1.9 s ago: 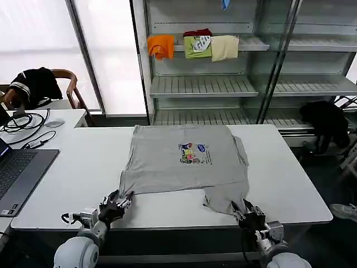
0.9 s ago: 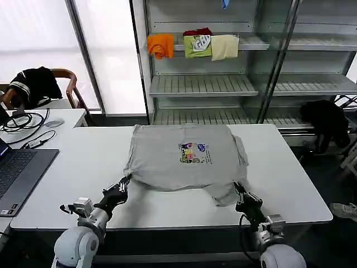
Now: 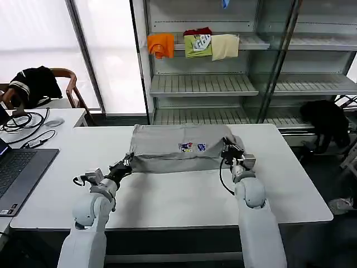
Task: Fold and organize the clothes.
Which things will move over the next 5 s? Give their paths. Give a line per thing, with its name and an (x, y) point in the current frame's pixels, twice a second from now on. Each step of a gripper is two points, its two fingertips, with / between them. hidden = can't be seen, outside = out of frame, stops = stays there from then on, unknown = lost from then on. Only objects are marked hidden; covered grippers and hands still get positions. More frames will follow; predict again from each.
robot's left gripper: (133, 154)/(133, 154) (130, 152)/(134, 151) (121, 150)/(138, 147) (125, 157)/(142, 156) (132, 161)/(136, 161) (135, 163)/(135, 163) (123, 162)/(140, 163) (133, 166)/(133, 166) (136, 166)/(136, 166) (129, 168)/(129, 168) (111, 174)/(129, 175)
robot's right gripper: (224, 135)/(224, 135) (221, 132)/(221, 132) (214, 128)/(231, 126) (223, 136)/(239, 135) (243, 157)/(243, 157) (241, 160)/(241, 160) (242, 160)/(242, 160) (241, 161)/(241, 161) (240, 161)/(240, 161) (240, 164)/(240, 164) (238, 171)/(238, 171)

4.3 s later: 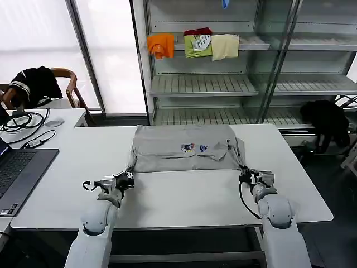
gray printed shirt: (187, 148) (186, 150) (186, 151) (186, 151) (187, 151) (186, 152) (182, 158) (176, 169) (170, 180) (168, 184) (167, 185)
robot's left gripper: (132, 167)/(132, 167) (123, 172)/(123, 172) (114, 170)/(132, 171) (120, 166)/(137, 167) (131, 168)/(131, 168) (132, 169)/(132, 169) (121, 176)/(121, 176) (103, 194)/(103, 194) (91, 205)/(101, 205) (70, 201)/(93, 201) (89, 162)/(110, 162)
robot's right gripper: (240, 163)/(240, 163) (240, 168)/(240, 168) (236, 173)/(236, 173) (237, 173)/(237, 173) (236, 172)/(236, 172) (236, 171)/(236, 171) (234, 174)/(234, 174) (233, 183)/(233, 183) (226, 201)/(239, 197) (229, 195)/(250, 190) (218, 153)/(237, 149)

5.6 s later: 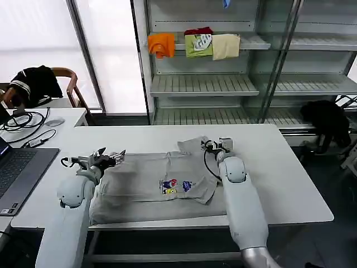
gray printed shirt: (167, 185) (167, 185) (167, 185) (166, 184) (166, 186) (165, 190) (165, 194) (165, 196) stops
robot's left gripper: (108, 148)/(125, 150) (116, 154)/(117, 154) (119, 156)/(119, 156) (117, 146)/(117, 146) (113, 150)/(113, 150) (107, 160)/(107, 160) (104, 167)/(104, 167) (104, 175)/(104, 175) (96, 180)/(113, 181) (88, 185)/(107, 186) (101, 190)/(102, 190)
robot's right gripper: (202, 139)/(217, 136) (207, 141)/(207, 141) (203, 145)/(203, 145) (200, 138)/(200, 138) (200, 144)/(200, 144) (214, 161)/(214, 161) (218, 166)/(218, 166) (221, 173)/(221, 173) (212, 187)/(231, 183) (226, 189)/(246, 185) (235, 173)/(256, 172)

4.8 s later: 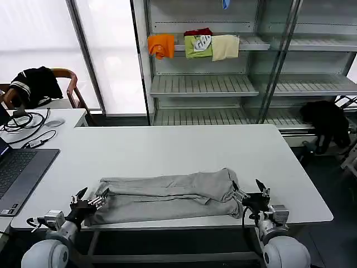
gray printed shirt: (165, 198) (167, 198) (165, 197) (116, 188) (100, 185) (119, 188) (123, 188) stops
robot's left gripper: (94, 187)/(105, 188) (104, 194)/(105, 194) (106, 191)/(106, 191) (66, 171)/(66, 171) (43, 151)/(43, 151) (111, 160)/(111, 160) (140, 169)/(140, 169) (144, 170)/(162, 175) (128, 161)/(148, 163) (84, 172)/(103, 171) (94, 181)/(95, 181)
robot's right gripper: (233, 178)/(253, 177) (238, 169)/(258, 169) (240, 166)/(261, 166) (239, 164)/(259, 165) (235, 169)/(253, 170) (238, 173)/(257, 174) (238, 176)/(256, 176) (233, 176)/(252, 176) (229, 172)/(247, 172) stops

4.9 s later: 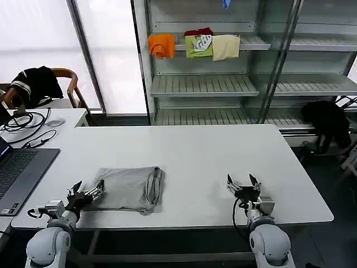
gray printed shirt: (123, 189) (124, 189) (106, 182) (69, 170) (81, 173) (122, 172) (143, 170) (152, 169) (153, 169) (156, 169) (159, 169)
robot's left gripper: (88, 180)/(99, 179) (100, 185)/(100, 185) (91, 176)/(91, 176) (38, 143)/(38, 143) (70, 150)/(70, 151) (146, 164)/(146, 164) (171, 157)/(189, 161) (143, 144)/(162, 145) (98, 151)/(118, 151) (85, 155)/(104, 155) (87, 159)/(107, 160)
robot's right gripper: (228, 172)/(247, 172) (230, 172)/(249, 172) (232, 172)/(251, 172) (232, 172)/(250, 172) (236, 176)/(255, 177) (239, 177)/(258, 177) (228, 173)/(246, 173) (192, 168)/(208, 168) (180, 167)/(180, 167) (180, 170)/(180, 170) (184, 166)/(184, 166)

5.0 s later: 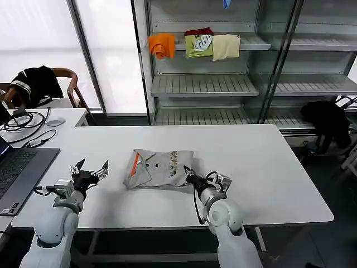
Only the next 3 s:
gray printed shirt: (159, 169) (173, 169) (187, 168) (191, 168) (195, 170) stops
robot's left gripper: (87, 159)/(107, 160) (94, 163)/(114, 164) (97, 164)/(116, 165) (97, 164)/(116, 165) (97, 164)/(116, 165) (92, 160)/(111, 160) (86, 160)/(105, 158)
robot's right gripper: (184, 166)/(184, 166) (199, 162)/(199, 162) (211, 161)/(211, 161) (218, 162)/(218, 162) (214, 165)/(231, 164) (238, 161)/(257, 157) (249, 161)/(270, 156)

